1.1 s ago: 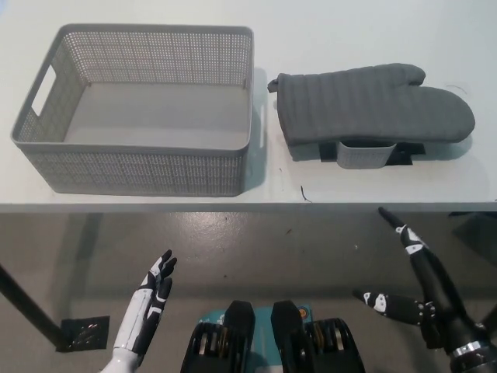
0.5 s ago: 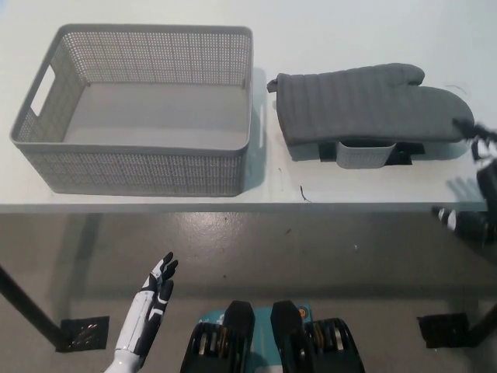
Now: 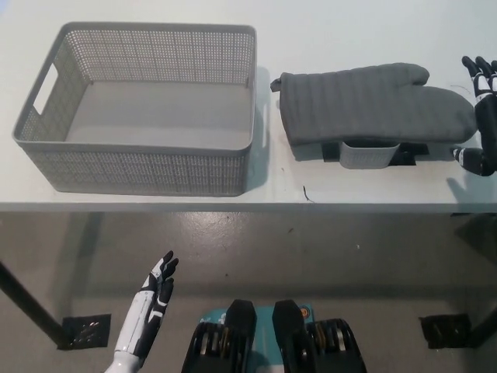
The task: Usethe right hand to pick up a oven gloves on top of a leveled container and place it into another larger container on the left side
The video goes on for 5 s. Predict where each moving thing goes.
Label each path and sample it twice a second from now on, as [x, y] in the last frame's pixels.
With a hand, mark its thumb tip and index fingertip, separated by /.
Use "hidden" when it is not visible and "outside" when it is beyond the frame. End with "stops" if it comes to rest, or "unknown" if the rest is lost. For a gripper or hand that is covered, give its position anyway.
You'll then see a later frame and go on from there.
gray oven mitt: [370, 106] [370, 106] [370, 106] [370, 106] [370, 102] [373, 83] [397, 40] hidden hidden [144, 8] [126, 25]
right robot hand: [452, 151]/[464, 58] [437, 154]/[446, 63] [422, 157]/[432, 70] [408, 157]/[420, 76] [394, 155]/[400, 85] [399, 137]/[399, 93] [415, 89]/[415, 50] [436, 16]/[429, 0] outside [175, 43]/[165, 2] [170, 58]/[150, 0]

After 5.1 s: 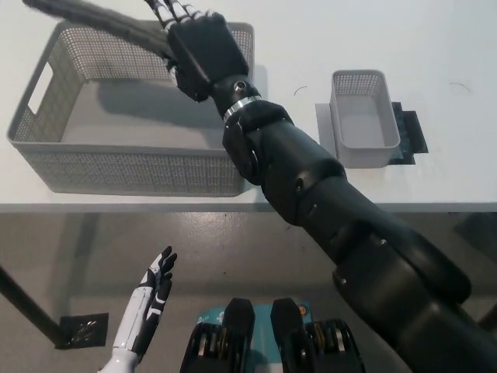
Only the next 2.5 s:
gray oven mitt: [122, 30] [137, 117] [145, 124] [149, 126] stops
left robot hand: [170, 274]/[170, 246] [171, 274]/[171, 247] [171, 275]/[171, 248] [172, 275]/[172, 249] [172, 272]/[172, 245] [172, 261]/[172, 235]
right robot hand: [169, 62]/[146, 0] [161, 70]/[172, 0] [256, 28]/[303, 0] [370, 33]/[440, 13] [403, 186]/[472, 90] [339, 275]/[387, 185]

